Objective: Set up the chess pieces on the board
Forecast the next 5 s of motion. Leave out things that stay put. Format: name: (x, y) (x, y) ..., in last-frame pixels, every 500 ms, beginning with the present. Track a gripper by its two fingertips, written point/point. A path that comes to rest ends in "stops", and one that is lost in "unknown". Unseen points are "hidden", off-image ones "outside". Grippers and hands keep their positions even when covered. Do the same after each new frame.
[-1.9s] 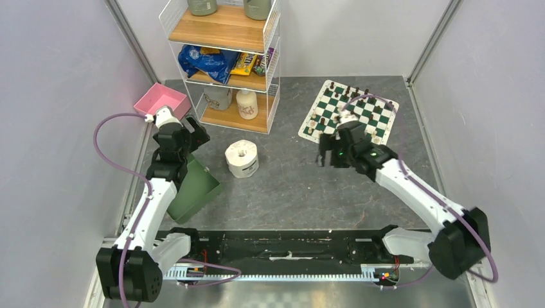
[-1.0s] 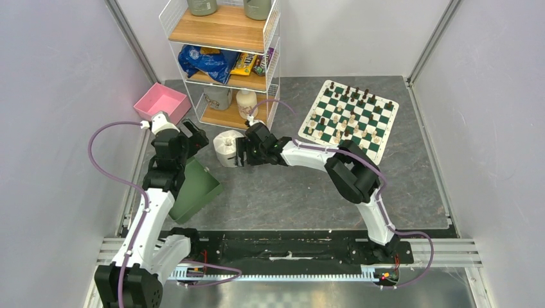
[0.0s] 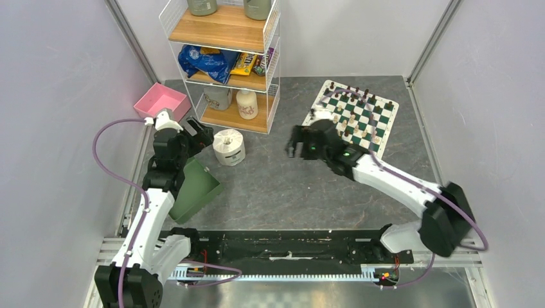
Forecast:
green and white chessboard: (350, 120) (350, 120) (350, 120) (350, 120) (350, 120) (350, 120) (349, 123) (348, 129) (350, 137) stops
dark chess knight: (347, 133) (347, 133) (347, 133) (347, 133) (347, 133) (347, 133) (343, 134) (341, 140) (342, 148) (342, 153) (342, 153)
dark chess pawn: (371, 117) (371, 117) (371, 117) (371, 117) (371, 117) (371, 117) (371, 121) (372, 130) (373, 139) stops
dark chess pawn: (353, 113) (353, 113) (353, 113) (353, 113) (353, 113) (353, 113) (352, 115) (353, 122) (355, 130) stops
robot's left gripper: (192, 140)/(212, 129) (212, 136)/(232, 129) (212, 135)/(232, 128) (213, 136)/(233, 128) (213, 137)/(233, 130) (213, 137)/(233, 130) (212, 137)/(232, 131) (218, 137)/(238, 132) (241, 143)/(261, 142) (271, 148)/(291, 150) (288, 139)/(303, 140)
robot's right gripper: (286, 148)/(306, 148) (374, 150)/(385, 160) (378, 163)/(385, 172) (378, 160)/(383, 166) (375, 157)/(379, 162) (377, 160)/(377, 160) (370, 164)/(370, 164) (363, 173)/(363, 173) (364, 182)/(364, 182) (363, 186)/(363, 186) (363, 186)/(363, 186)

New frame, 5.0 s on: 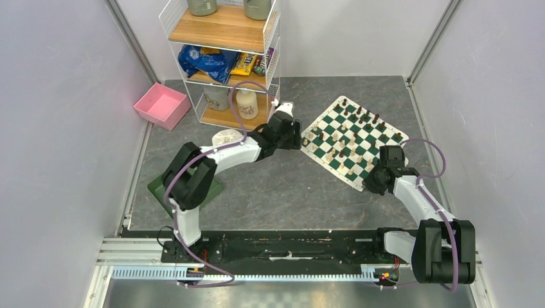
green and white chessboard: (351, 141) (351, 141) (351, 141) (351, 141) (351, 141) (348, 143) (342, 147) (333, 150) (326, 152) (319, 155) (315, 157)
dark chess knight: (342, 153) (342, 153) (342, 153) (342, 153) (342, 153) (340, 156) (333, 160) (326, 163) (320, 166) (315, 169) (312, 171)
dark chess pawn: (374, 143) (374, 143) (374, 143) (374, 143) (374, 143) (371, 145) (365, 148) (357, 148) (349, 149) (342, 150) (338, 151)
dark chess pawn: (356, 134) (356, 134) (356, 134) (356, 134) (356, 134) (353, 136) (346, 139) (337, 142) (329, 144) (321, 146) (318, 148)
robot's left gripper: (287, 140)/(302, 141) (291, 137)/(301, 137) (290, 140)/(299, 140) (293, 141)/(299, 141) (296, 141)/(296, 141) (295, 144)/(295, 144) (287, 150)/(287, 150) (279, 158)/(279, 158) (272, 163)/(272, 163) (267, 169)/(267, 169) (262, 173)/(262, 173)
robot's right gripper: (363, 186)/(363, 186) (363, 186)/(363, 186) (363, 186)/(363, 186) (363, 186)/(363, 186) (363, 186)/(363, 186) (362, 188)/(362, 188) (356, 192)/(356, 192) (353, 194)/(353, 194) (350, 196)/(350, 196) (346, 199)/(346, 199) (344, 200)/(344, 200)

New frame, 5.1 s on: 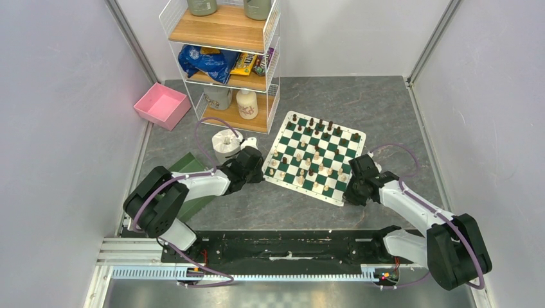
dark chess knight: (311, 172) (311, 172) (311, 172) (311, 172) (311, 172) (311, 172) (311, 172) (311, 172) (311, 172) (311, 172) (324, 153)
robot's left gripper: (262, 173)/(262, 173) (256, 174)/(263, 174) (243, 171)/(261, 170) (245, 112)/(269, 109) (240, 134)/(264, 130) (228, 130)/(251, 124) (223, 129)/(246, 123) (222, 132)/(245, 125) stops
robot's right gripper: (344, 200)/(344, 200) (346, 198)/(352, 201) (349, 173)/(359, 178) (339, 134)/(352, 137) (326, 133)/(336, 135) (306, 161)/(314, 160) (308, 166)/(316, 165) (308, 171)/(315, 170) (307, 170)/(313, 169) (310, 170)/(312, 170) (315, 155)/(316, 155)

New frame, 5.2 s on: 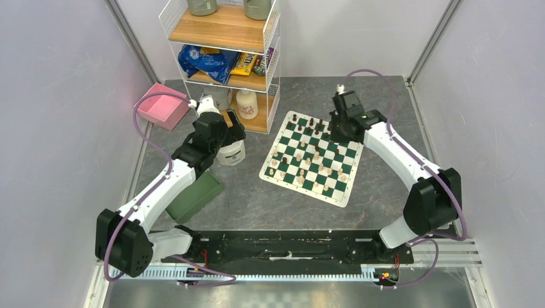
dark chess knight: (333, 140) (350, 132) (347, 133) (347, 133) (347, 133) (347, 133) (347, 133) hidden hidden hidden (347, 133)
dark chess pawn: (337, 151) (337, 151) (337, 151) (337, 151) (337, 151) (337, 151) (337, 151) (337, 151) (337, 151) (337, 151) (347, 146)
robot's right gripper: (333, 139)/(334, 139) (352, 131)/(353, 132) (349, 130)/(350, 130) (350, 130)/(350, 130) (348, 131)/(350, 132) (344, 124)/(351, 126) (336, 131)/(346, 134) (333, 146)/(341, 148) (334, 149)/(340, 150) (337, 150)/(338, 150) (346, 144)/(347, 144)

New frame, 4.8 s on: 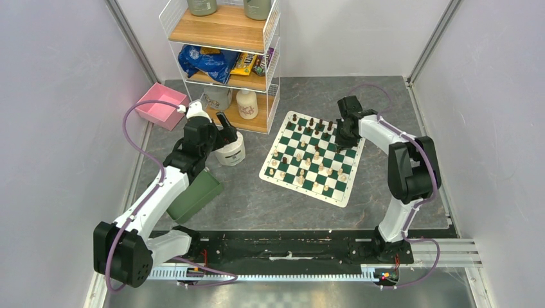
dark chess pawn: (337, 151) (356, 144) stops
robot's right gripper: (340, 148)/(340, 148) (359, 142)/(360, 142) (356, 145)/(357, 146) (356, 143)/(357, 143) (354, 142)/(356, 143) (352, 140)/(359, 143) (322, 136)/(331, 138) (312, 140)/(320, 141) (314, 143)/(320, 143) stops

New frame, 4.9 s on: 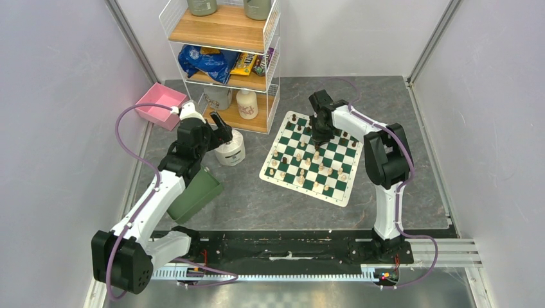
dark chess pawn: (317, 148) (322, 136) (337, 136) (334, 137) (334, 138) (334, 138) (334, 138) (334, 138) hidden hidden hidden
robot's right gripper: (317, 145)/(318, 144) (323, 135)/(324, 135) (338, 134)/(339, 134) (335, 135)/(336, 135) (336, 137)/(337, 137) (336, 137)/(337, 137) (332, 136)/(337, 137) (328, 132)/(338, 134) (301, 138)/(312, 138) (282, 152)/(291, 150) (278, 157)/(286, 155)

